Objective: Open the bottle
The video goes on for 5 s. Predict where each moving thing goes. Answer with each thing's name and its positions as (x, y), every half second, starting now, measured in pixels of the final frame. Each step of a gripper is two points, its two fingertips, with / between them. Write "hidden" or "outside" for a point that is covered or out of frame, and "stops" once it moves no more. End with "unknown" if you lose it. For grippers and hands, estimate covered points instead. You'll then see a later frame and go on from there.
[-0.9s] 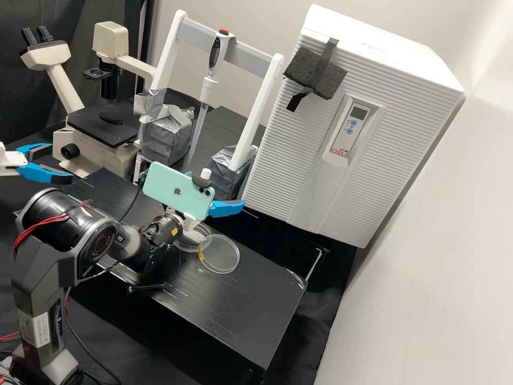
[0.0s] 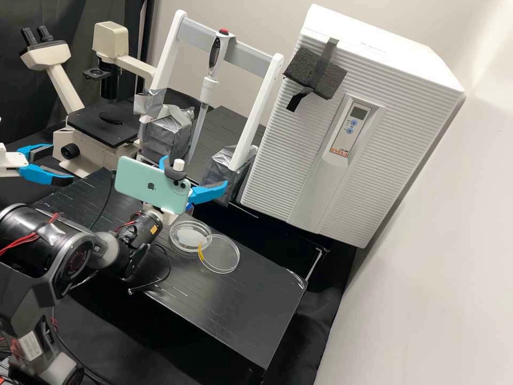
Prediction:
robot's right gripper: (226, 187)/(158, 157) (208, 194)/(141, 173) (189, 179)/(172, 173) (193, 182)/(175, 176) (193, 181)/(176, 175) (193, 180)/(175, 175) (212, 192)/(146, 171) (211, 196)/(145, 174) (208, 199)/(143, 172) (187, 186)/(170, 178) (188, 186)/(170, 178)

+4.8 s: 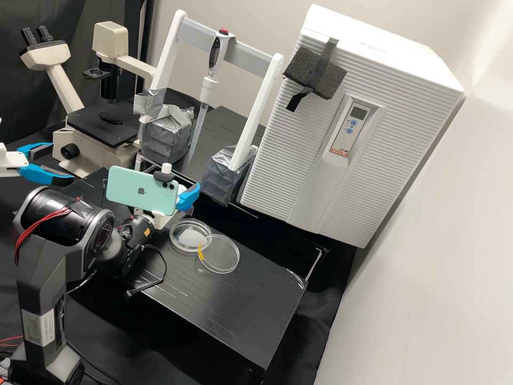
robot's right gripper: (212, 193)/(146, 172) (209, 199)/(143, 172) (188, 185)/(170, 178) (188, 186)/(170, 178) (189, 184)/(172, 176) (189, 186)/(172, 178) (190, 178)/(173, 170) (182, 182)/(163, 173) (167, 193)/(148, 185) (162, 198)/(143, 191) (153, 198)/(133, 191)

